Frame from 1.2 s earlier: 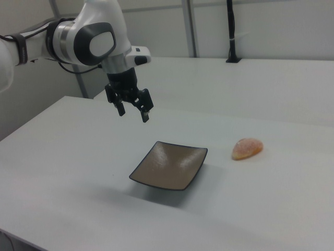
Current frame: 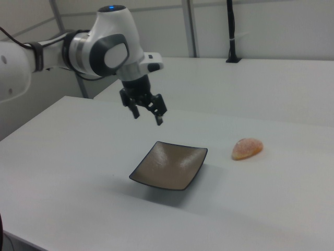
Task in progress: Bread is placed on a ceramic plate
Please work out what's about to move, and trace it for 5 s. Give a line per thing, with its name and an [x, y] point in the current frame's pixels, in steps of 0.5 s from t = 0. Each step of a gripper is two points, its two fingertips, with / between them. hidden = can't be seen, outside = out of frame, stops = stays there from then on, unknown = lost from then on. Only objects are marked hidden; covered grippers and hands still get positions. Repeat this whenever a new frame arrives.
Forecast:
bread roll: [247, 149] [247, 149] [247, 149] [247, 149] [248, 147] [252, 140] [255, 134] [238, 133] [215, 138] [197, 148] [179, 158]
gripper: [160, 124]/[139, 118] [219, 125]/[198, 119] [247, 132]/[226, 124] [256, 139]/[236, 130] [256, 149]/[237, 139] [252, 147]/[245, 144] [254, 139]/[249, 136] [248, 125]/[242, 123] [214, 137]/[208, 135] [183, 143]/[177, 141] [172, 150]/[164, 148]

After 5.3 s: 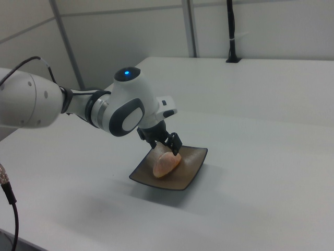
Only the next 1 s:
gripper: [176, 153]/[156, 147] [176, 147]/[155, 140] [153, 129]/[131, 122]

